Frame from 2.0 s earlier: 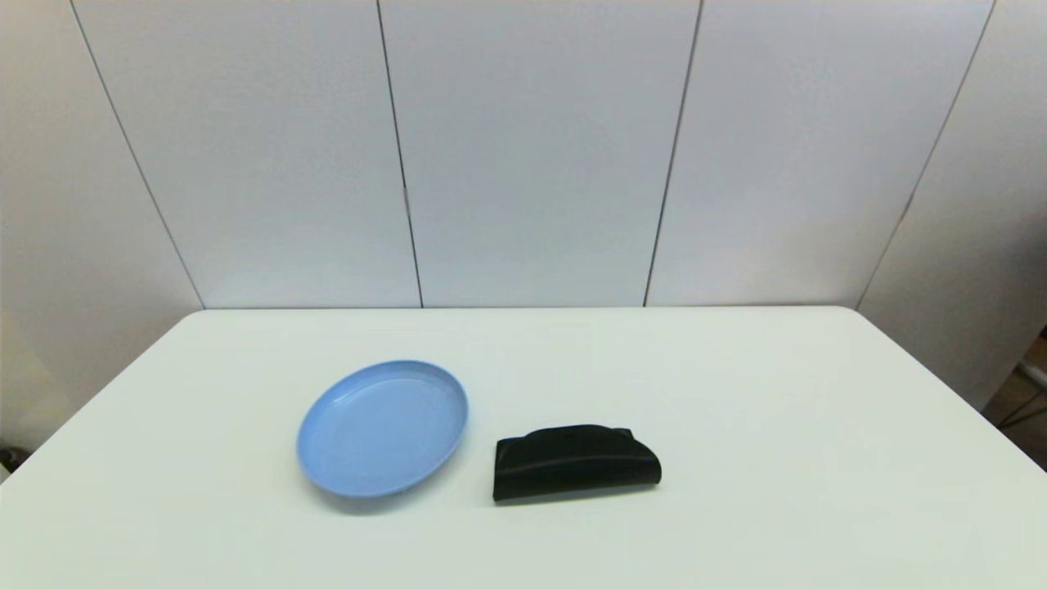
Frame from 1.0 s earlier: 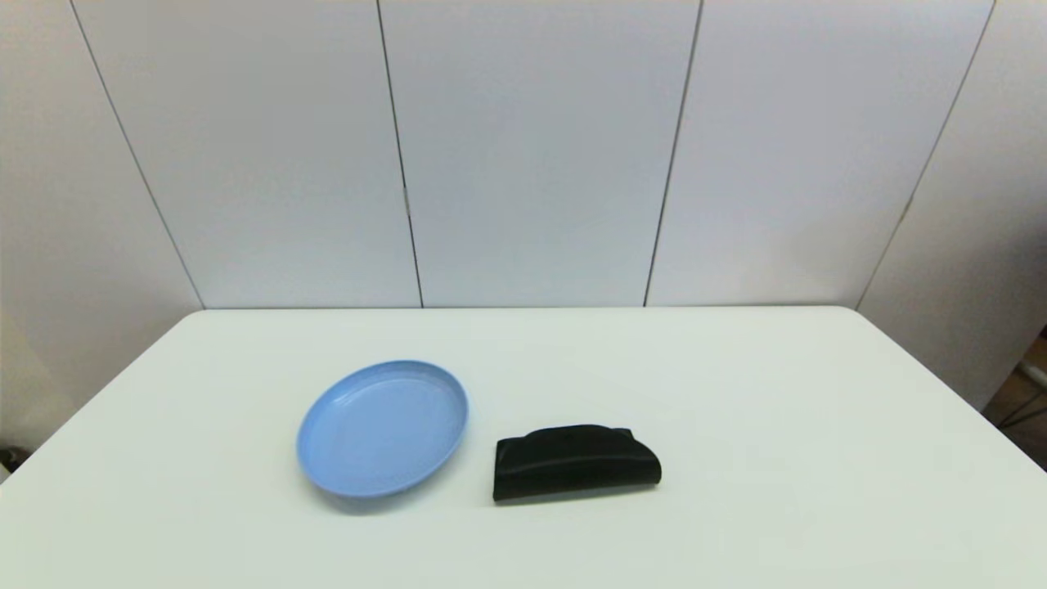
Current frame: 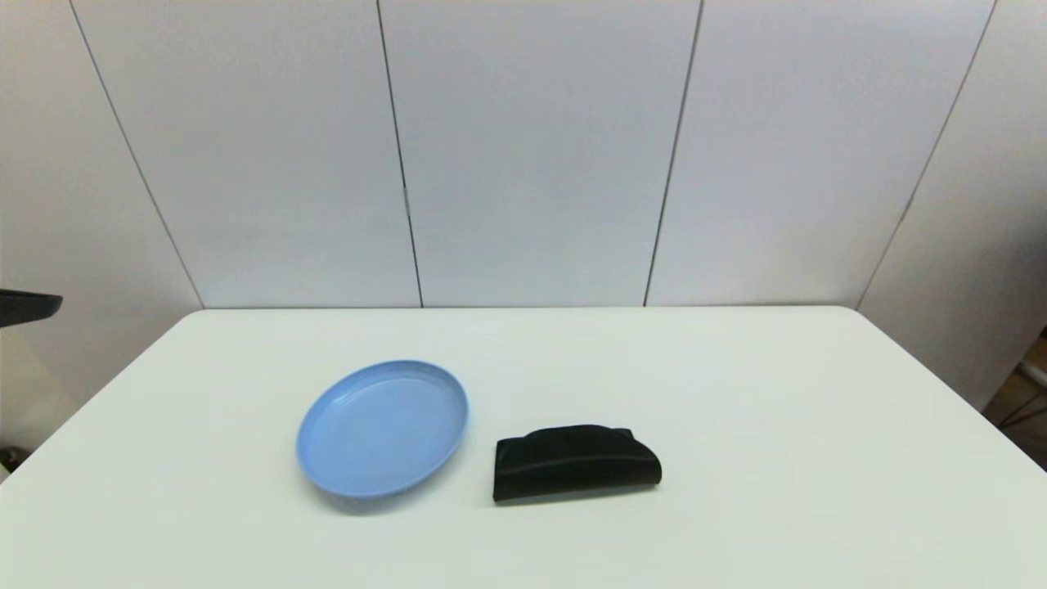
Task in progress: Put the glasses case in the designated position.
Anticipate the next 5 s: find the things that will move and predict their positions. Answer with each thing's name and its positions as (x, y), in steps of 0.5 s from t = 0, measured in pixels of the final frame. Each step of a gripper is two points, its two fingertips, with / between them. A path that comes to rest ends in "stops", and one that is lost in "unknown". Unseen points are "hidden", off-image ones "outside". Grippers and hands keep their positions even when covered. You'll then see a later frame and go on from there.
robot's left gripper: outside/(50, 303) (102, 275)/(98, 358) (210, 310)/(172, 394) (328, 337)/(289, 426) (410, 379)/(395, 463) (471, 392)/(478, 470) (496, 393)/(506, 468) (520, 414)/(531, 495) (529, 413)/(543, 493) (531, 419)/(545, 495) (528, 426)/(540, 486)

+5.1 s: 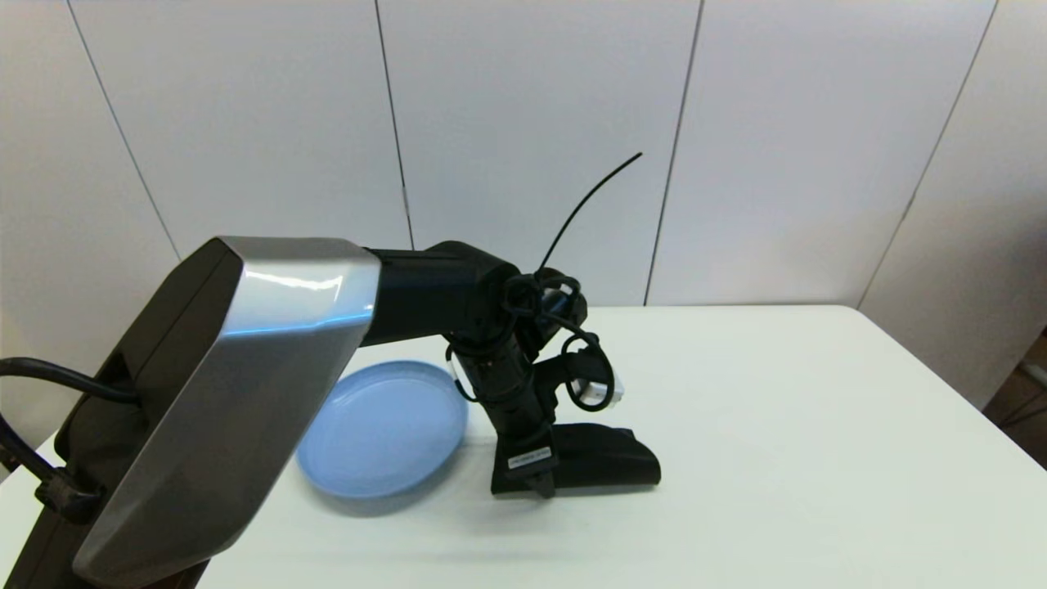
black glasses case: (574, 458) (567, 429) (560, 401) (501, 315) (419, 283) (390, 299) (396, 310) (402, 322) (411, 329) stops
robot's left gripper: (528, 429)/(539, 481) (525, 433)/(531, 463) (515, 389)/(522, 413) (463, 310)/(472, 329) (385, 280)/(391, 298) (364, 294)/(367, 311) (370, 311)/(372, 328) (377, 315)/(379, 333) (376, 305)/(381, 344) (354, 272)/(368, 321) (259, 251)/(303, 307)

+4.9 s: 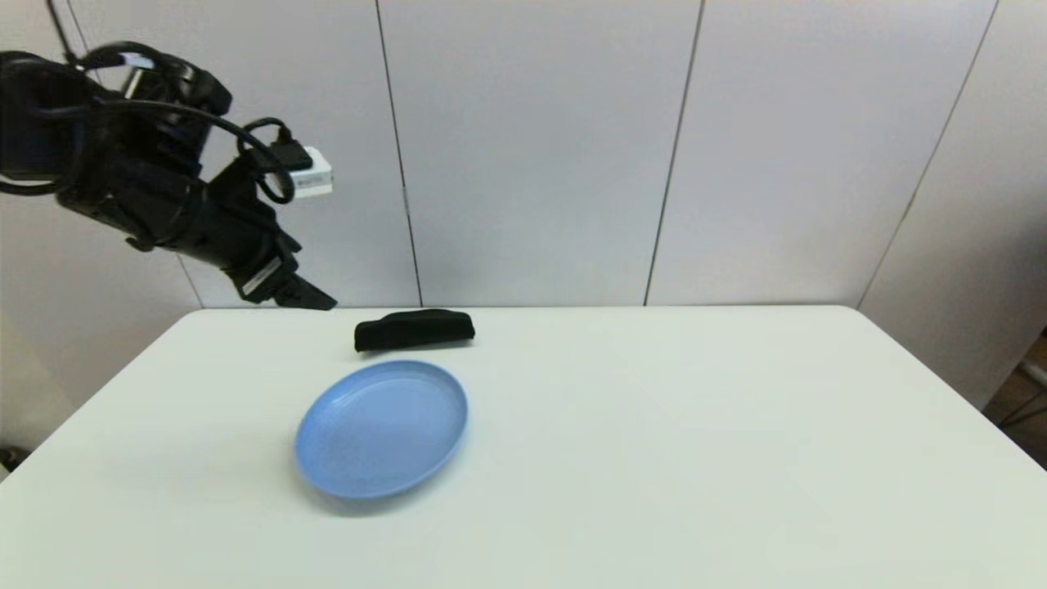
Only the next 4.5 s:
robot's left gripper: (292, 248)/(326, 302) (141, 220)/(223, 284) outside/(97, 325) outside/(49, 506) outside/(27, 522) outside/(22, 548) outside stops

